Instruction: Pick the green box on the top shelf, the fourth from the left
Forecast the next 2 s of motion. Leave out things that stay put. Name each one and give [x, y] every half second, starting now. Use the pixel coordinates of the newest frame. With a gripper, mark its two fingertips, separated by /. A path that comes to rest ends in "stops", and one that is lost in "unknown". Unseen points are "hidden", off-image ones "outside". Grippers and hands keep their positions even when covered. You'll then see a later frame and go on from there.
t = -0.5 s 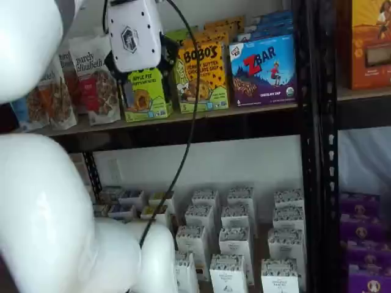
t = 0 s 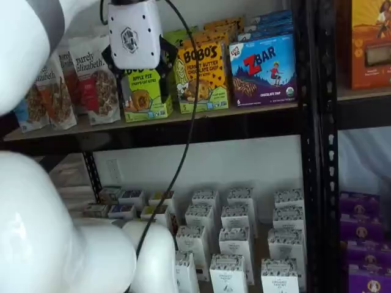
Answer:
white gripper with black fingers: [127, 103]/[164, 102] [128, 98]/[164, 97] [129, 94]/[164, 94] [131, 89]/[165, 87] [134, 83]/[167, 81]

